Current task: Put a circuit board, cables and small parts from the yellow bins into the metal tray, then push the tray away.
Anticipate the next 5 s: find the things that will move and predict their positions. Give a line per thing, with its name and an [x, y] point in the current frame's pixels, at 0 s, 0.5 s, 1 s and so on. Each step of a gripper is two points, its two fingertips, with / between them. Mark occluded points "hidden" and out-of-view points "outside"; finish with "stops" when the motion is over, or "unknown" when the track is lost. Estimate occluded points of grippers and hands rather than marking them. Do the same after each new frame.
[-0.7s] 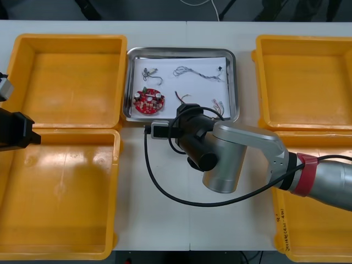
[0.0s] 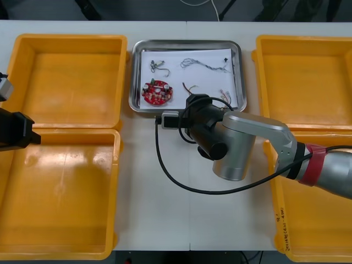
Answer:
metal tray with white liner: [188, 75] [187, 67] [187, 60] [188, 56] [189, 52] stops
round red circuit board: [157, 92] [157, 84] [157, 76] [159, 70] [160, 66] stops
small metal part with short wire: [159, 67] [159, 59] [160, 52] [162, 47] [163, 44] stops
twisted gray cable: [205, 65] [204, 58] [204, 51] [206, 47] [207, 44] stops
multicolored wire harness: [208, 98] [207, 90] [206, 82] [207, 76] [208, 73] stops
robot's right gripper: [188, 111]/[188, 108] [187, 100]/[187, 97] [186, 93]/[186, 90] [190, 88]/[190, 85] [188, 83]/[189, 80] [188, 83]/[189, 79] [189, 85]/[190, 76] [188, 91]/[191, 76] [184, 109]/[189, 92] [219, 121]/[232, 105] [283, 114]/[304, 108]

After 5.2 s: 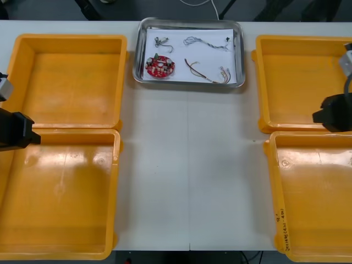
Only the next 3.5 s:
robot's right gripper: [316, 118]/[338, 116] outside outside [344, 140]/outside [344, 144]/outside stops

